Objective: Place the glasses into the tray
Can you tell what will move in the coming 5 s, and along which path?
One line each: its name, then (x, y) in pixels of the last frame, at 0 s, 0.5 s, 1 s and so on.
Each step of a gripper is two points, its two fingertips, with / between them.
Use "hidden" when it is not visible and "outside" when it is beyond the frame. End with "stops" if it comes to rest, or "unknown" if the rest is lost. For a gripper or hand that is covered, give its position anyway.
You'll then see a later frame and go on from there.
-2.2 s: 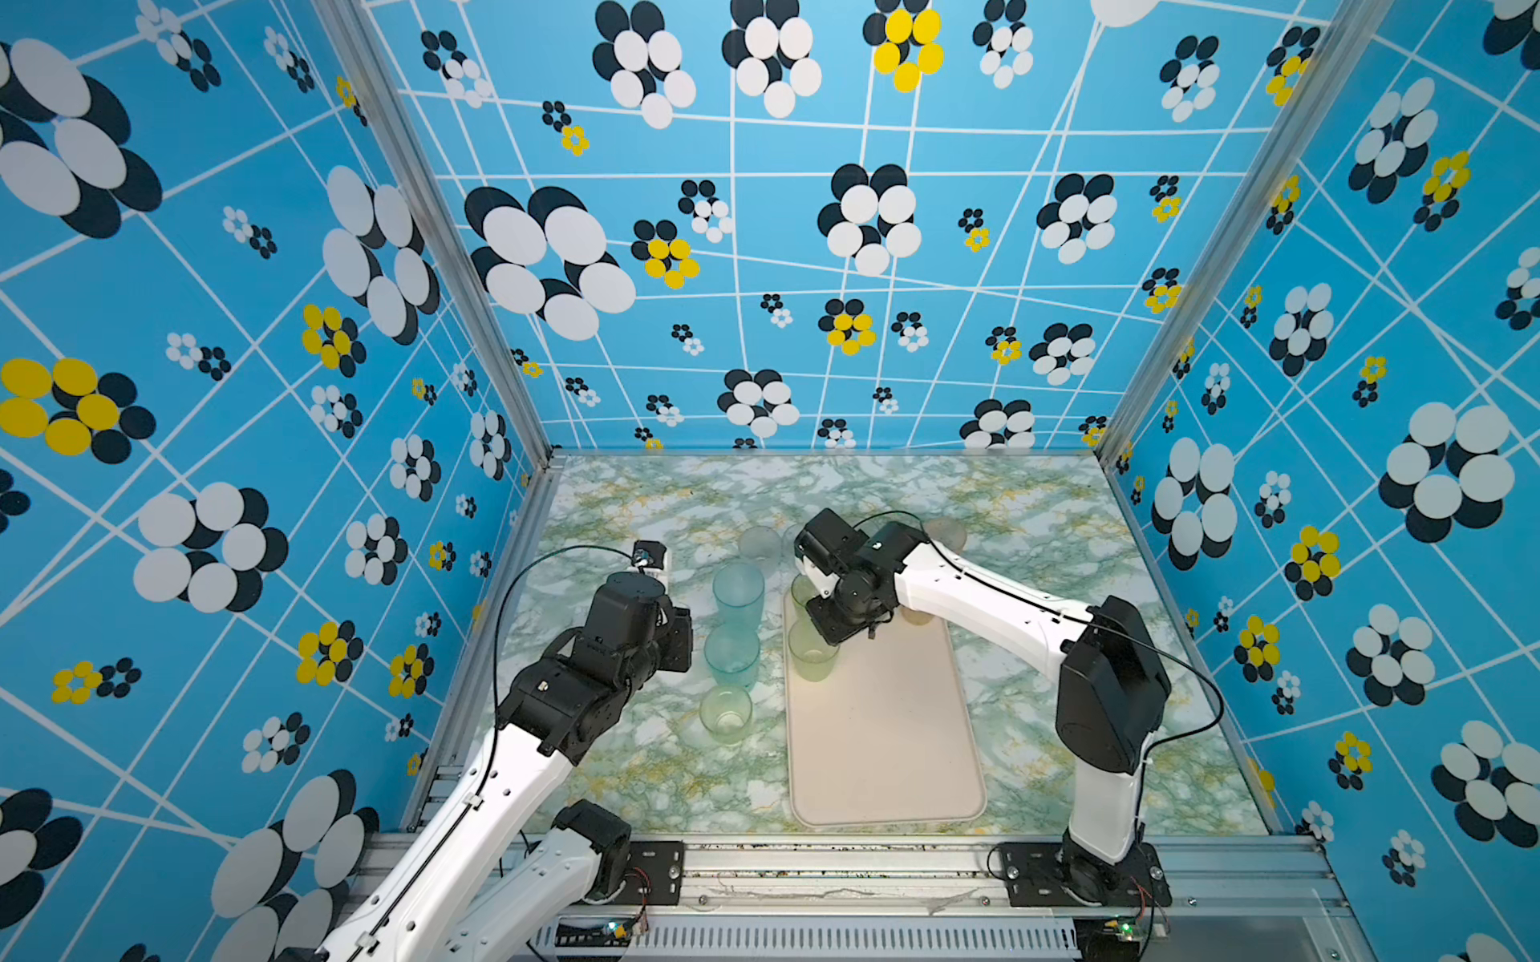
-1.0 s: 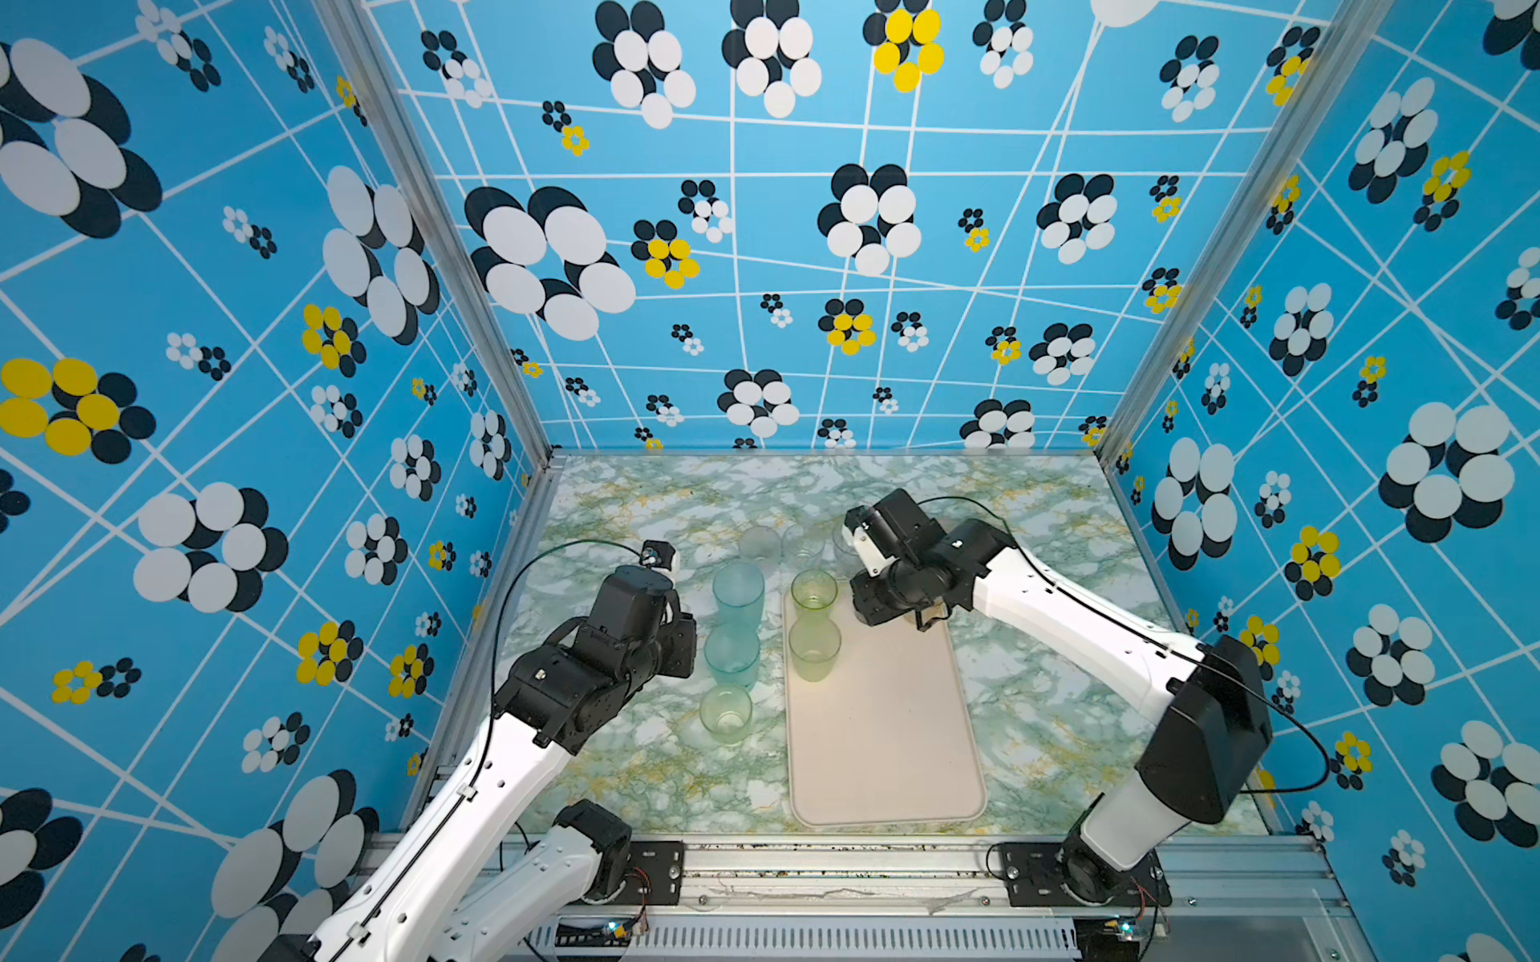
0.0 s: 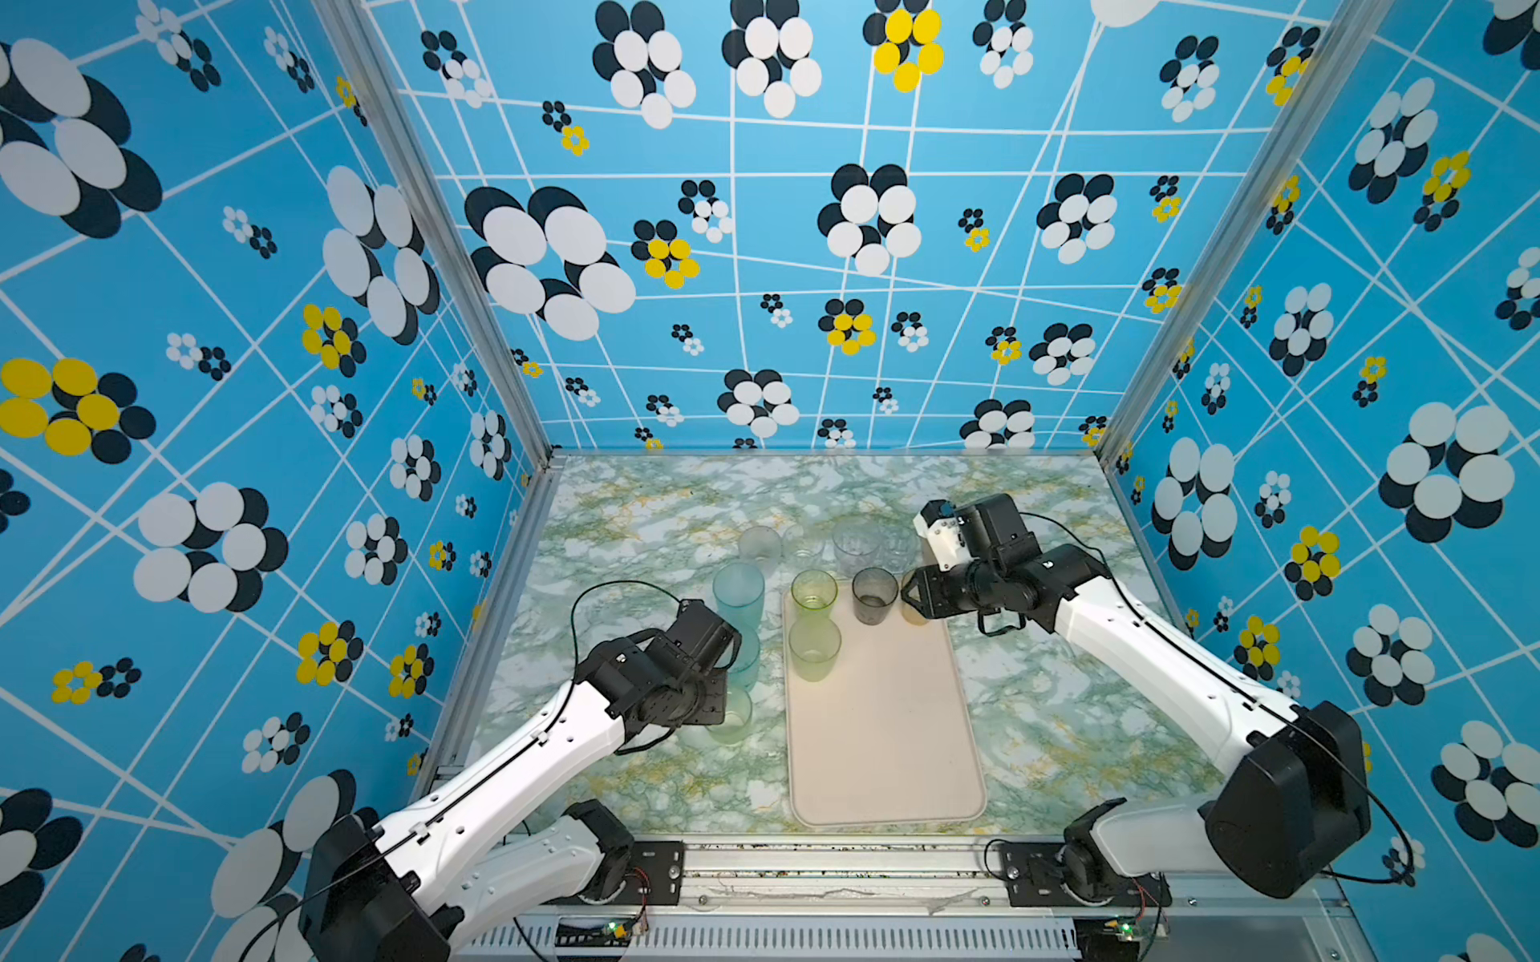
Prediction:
short pale green glass: (727, 712) (727, 712) (727, 715) (728, 720) (729, 724) (780, 724) (889, 678) (881, 659) (878, 654) stops
robot's left gripper: (694, 699)/(711, 699) (698, 704)/(711, 704) (700, 707)/(710, 707) (702, 709)/(706, 709) (703, 723)/(704, 724) (750, 723)/(751, 723) (876, 659)/(877, 660) (865, 641)/(866, 641) (863, 634)/(864, 635) stops
robot's right gripper: (902, 595)/(919, 592) (901, 596)/(918, 593) (901, 598)/(917, 595) (900, 599)/(916, 595) (901, 598)/(917, 595) (928, 594)/(944, 593) (939, 595)/(955, 594) stops

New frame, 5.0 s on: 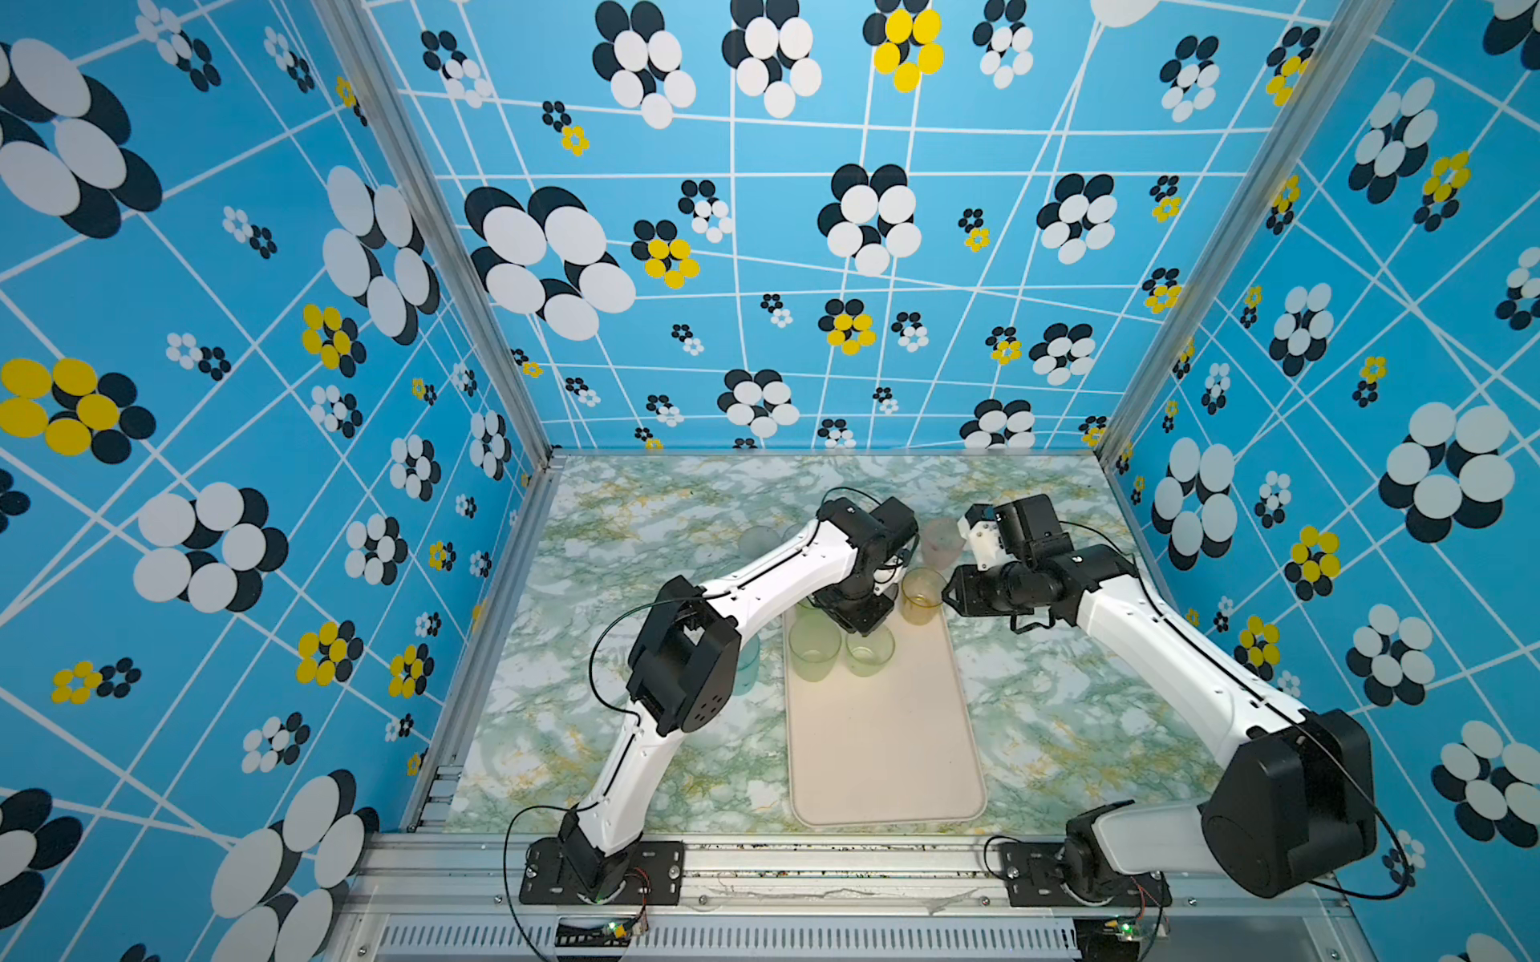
pink glass: (941, 544) (941, 544) (941, 544) (941, 544) (941, 544) (941, 544) (941, 544) (941, 544) (946, 545) (961, 559) (971, 577)
robot's left gripper: (853, 629)/(856, 631) (850, 626)/(859, 633) (851, 621)/(860, 628) (860, 585)/(869, 593) (729, 547)/(741, 550) (690, 562)/(702, 563) (691, 560)/(703, 561) (690, 561)/(702, 562) (692, 563)/(704, 563) (692, 572)/(704, 573) (697, 577)/(708, 577)
robot's right gripper: (943, 596)/(960, 596) (943, 596)/(960, 596) (943, 596)/(960, 596) (951, 595)/(968, 595) (965, 562)/(981, 564) (959, 521)/(972, 523) (961, 534)/(973, 535) (961, 538)/(967, 538) (969, 541)/(970, 541) (1006, 540)/(1008, 540) (1012, 564)/(1013, 564)

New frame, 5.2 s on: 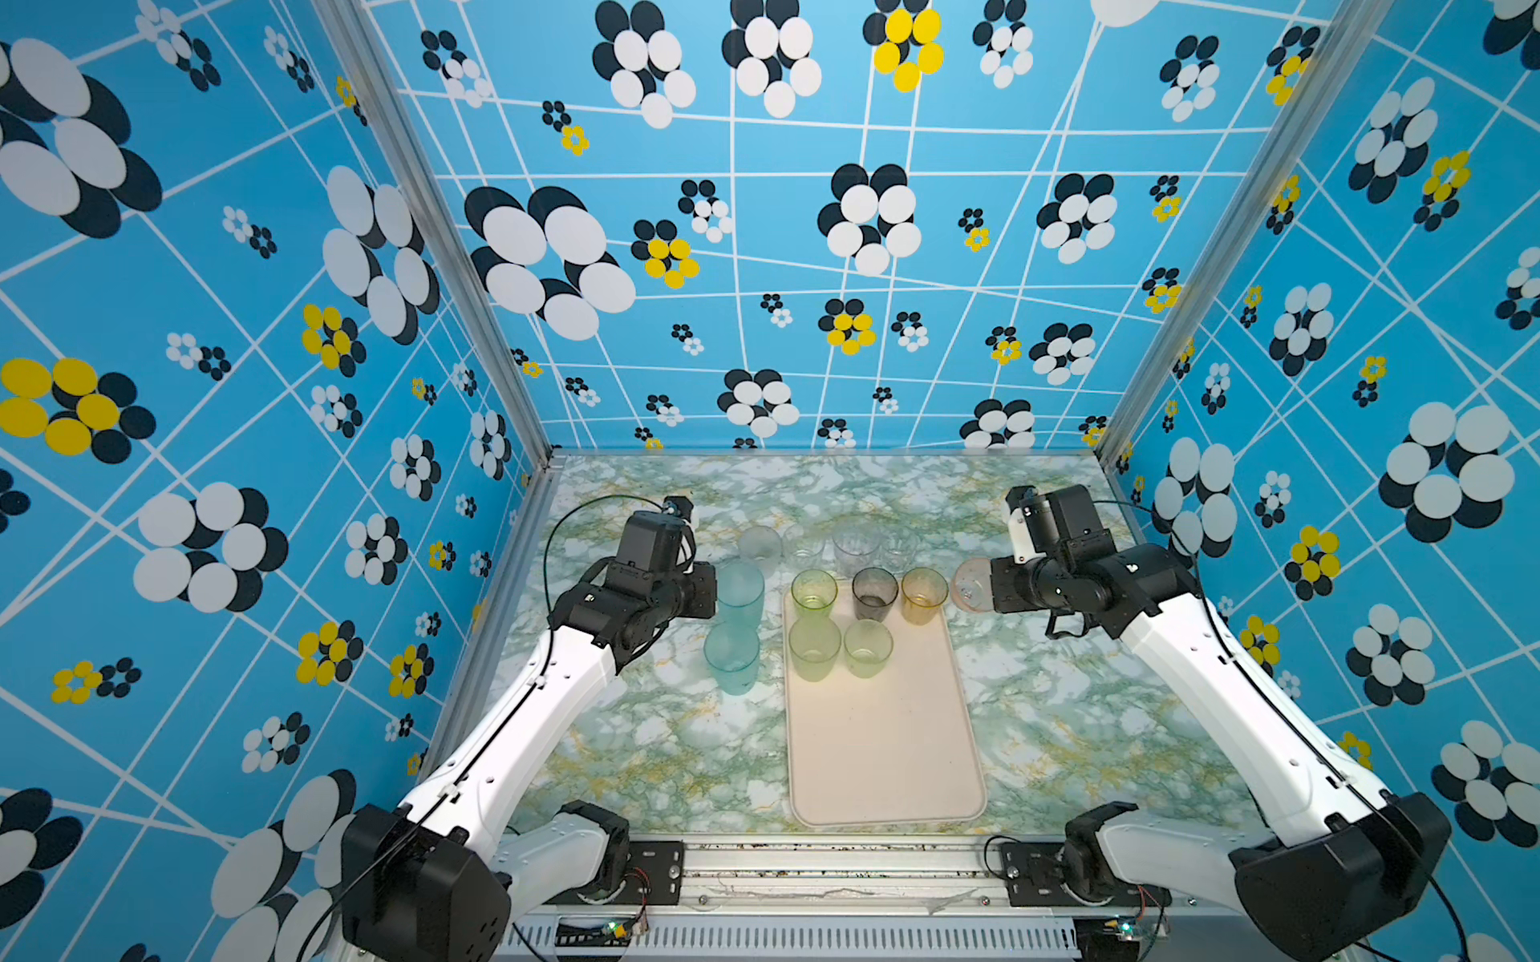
pink glass: (975, 584) (967, 625) (965, 641) (950, 644) (931, 647) stops
robot's left gripper: (700, 578)/(711, 579) (706, 577)/(718, 577) (707, 577)/(718, 578) (711, 573)/(722, 574) (712, 574)/(723, 575) (707, 579)/(719, 580) (706, 582)/(719, 583) (706, 582)/(719, 583) (716, 581)/(728, 583) (768, 581)/(780, 584) (772, 568)/(784, 571)
robot's right gripper: (1002, 581)/(1004, 581) (990, 623)/(992, 623) (990, 638)/(991, 637) (973, 641)/(974, 640) (952, 642)/(954, 641) (950, 634)/(952, 634) (947, 636)/(955, 635) (945, 636)/(956, 636) (946, 624)/(963, 623) (949, 572)/(966, 570) (924, 511)/(937, 509)

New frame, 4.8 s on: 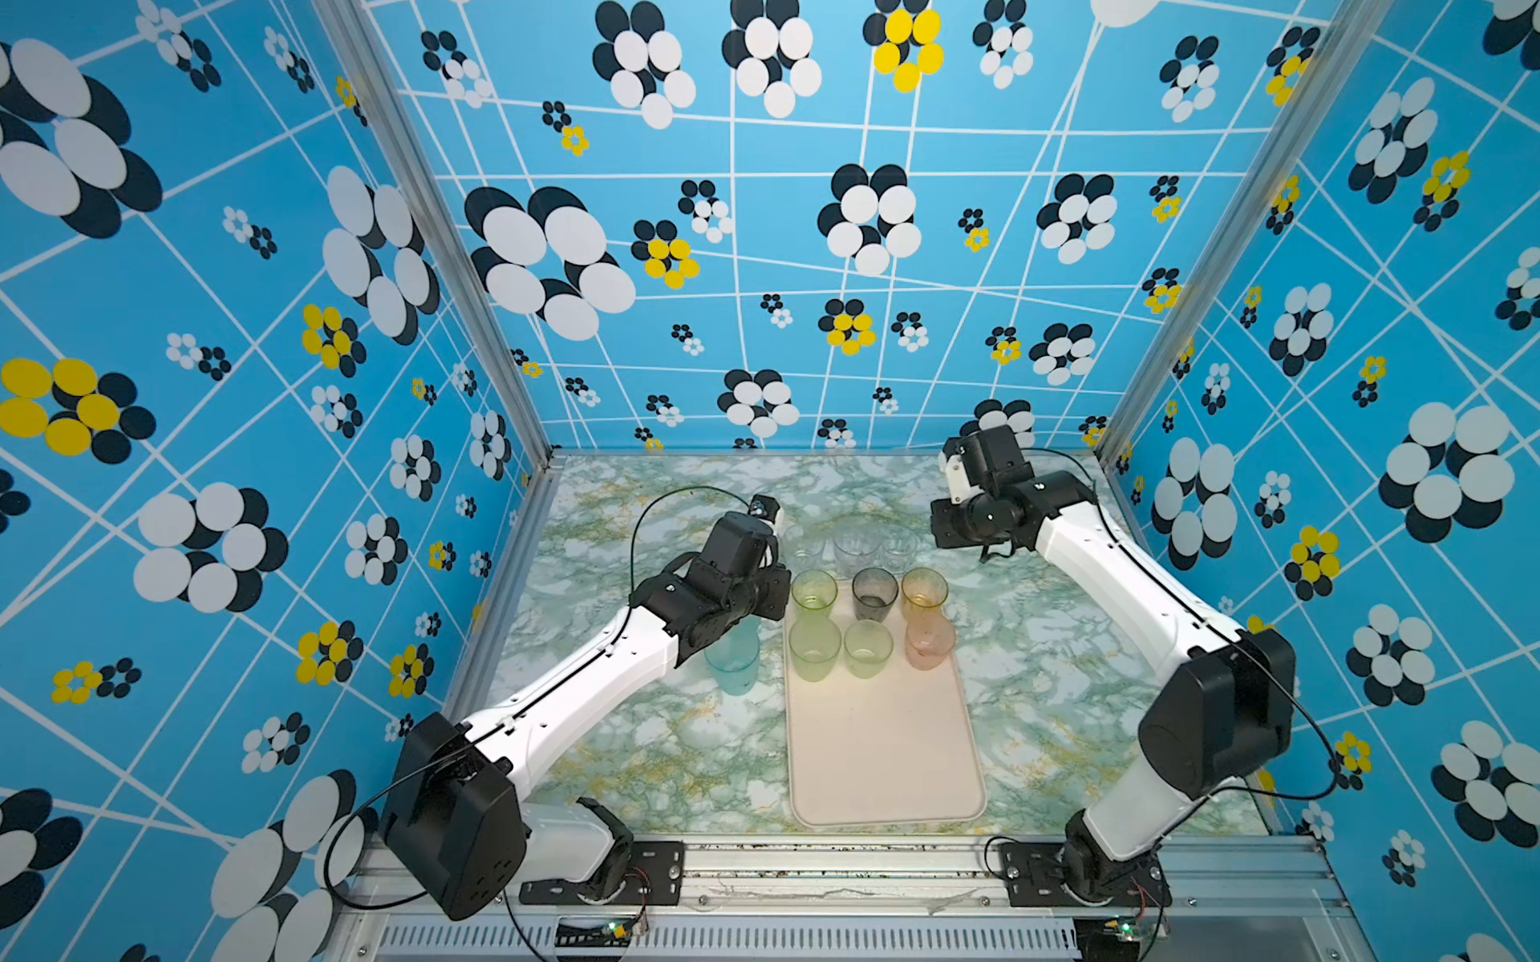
clear faceted glass: (900, 546) (900, 546) (900, 546) (900, 546) (900, 546) (906, 542) (921, 542) (882, 618) (843, 694) (823, 723) (816, 721)
robot's left gripper: (772, 572)/(784, 576) (769, 568)/(782, 571) (763, 564)/(776, 567) (760, 565)/(773, 568) (758, 565)/(771, 568) (757, 565)/(770, 567) (749, 568)/(762, 571) (735, 564)/(748, 566) (734, 567)/(747, 569) (731, 571)/(746, 573) (727, 577)/(741, 579)
robot's right gripper: (933, 528)/(949, 527) (918, 522)/(929, 521) (914, 530)/(925, 529) (913, 540)/(923, 539) (913, 542)/(919, 541) (920, 542)/(921, 542) (957, 505)/(958, 504) (898, 614)/(899, 613) (849, 702)/(850, 701) (835, 716)/(836, 715) (831, 710)/(833, 709)

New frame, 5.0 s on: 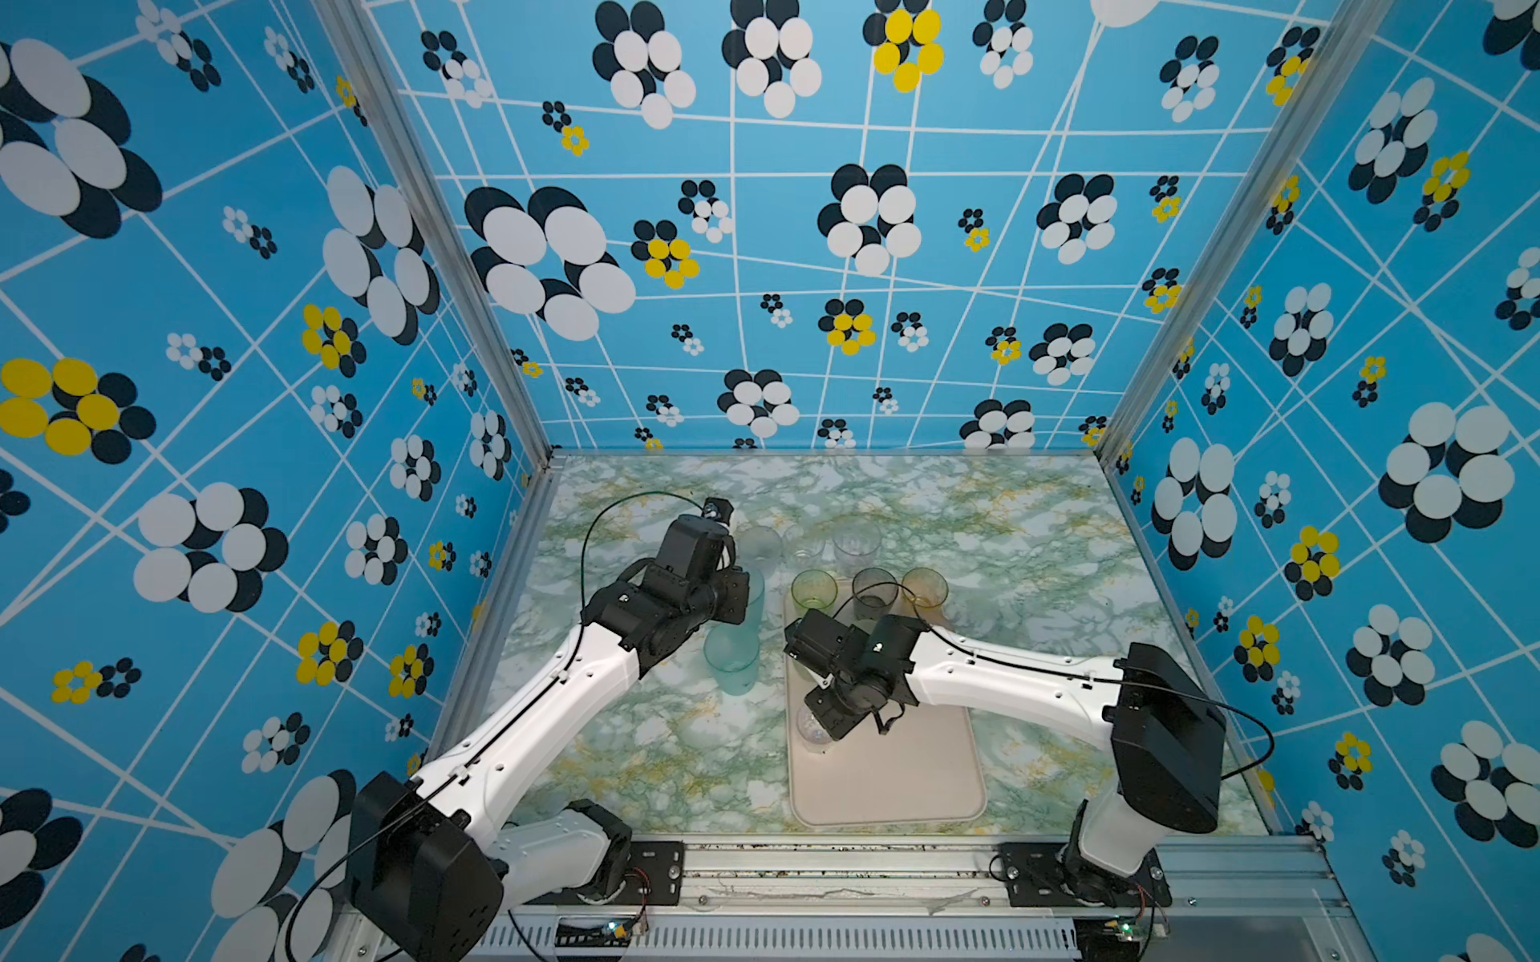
robot's left gripper: (727, 577)/(741, 580) (724, 579)/(738, 582) (723, 578)/(738, 580) (721, 580)/(736, 582) (718, 580)/(732, 582) (715, 581)/(729, 584) (711, 581)/(726, 583) (704, 558)/(722, 560) (726, 537)/(741, 539) stops
robot's right gripper: (831, 710)/(833, 709) (830, 710)/(832, 709) (831, 709)/(833, 707) (829, 702)/(831, 700) (826, 701)/(833, 696) (825, 701)/(835, 693) (829, 679)/(842, 670) (890, 613)/(909, 607) (909, 607)/(929, 602) stops

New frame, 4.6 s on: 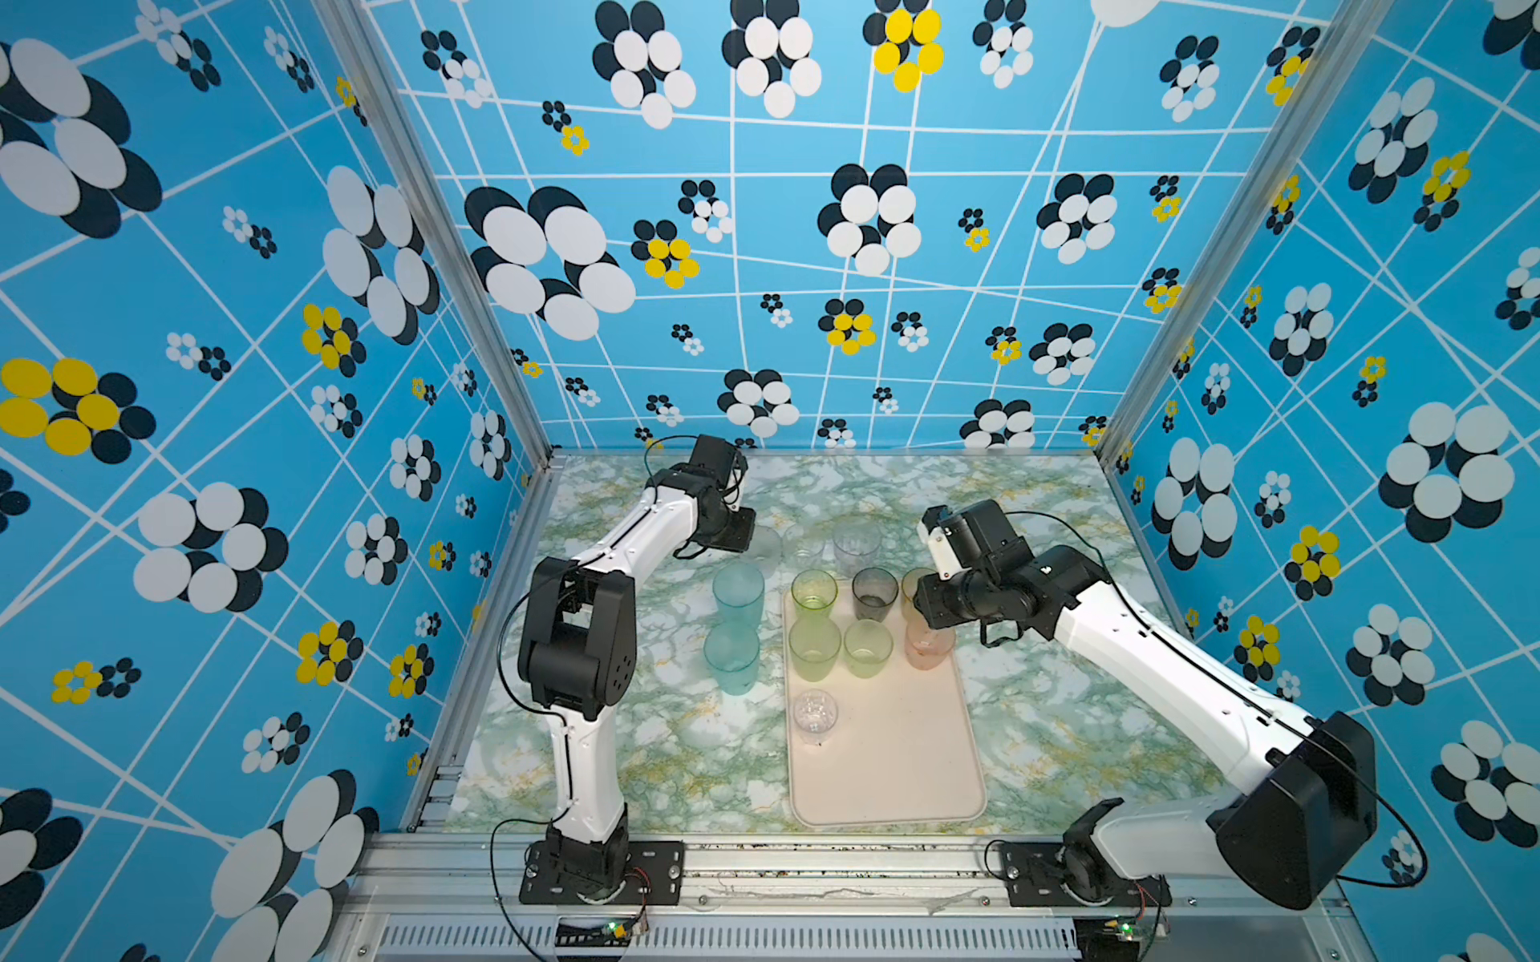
frosted colourless glass: (760, 551) (760, 551) (761, 551) (762, 550) (759, 543) (751, 523) (753, 520) (803, 589) (858, 663) (885, 709) (883, 707)
robot's left gripper: (732, 538)/(748, 540) (733, 541)/(747, 543) (739, 540)/(748, 541) (743, 543)/(745, 543) (742, 534)/(744, 534) (736, 505)/(738, 506) (743, 493)/(745, 494) (786, 553)/(790, 555) (855, 645)/(857, 649) (876, 682)/(878, 686) (875, 682)/(877, 686)
robot's right gripper: (915, 603)/(935, 598) (917, 600)/(936, 595) (919, 601)/(938, 597) (922, 605)/(942, 601) (922, 606)/(941, 603) (929, 610)/(949, 607) (938, 611)/(958, 609) (952, 610)/(972, 609) stops

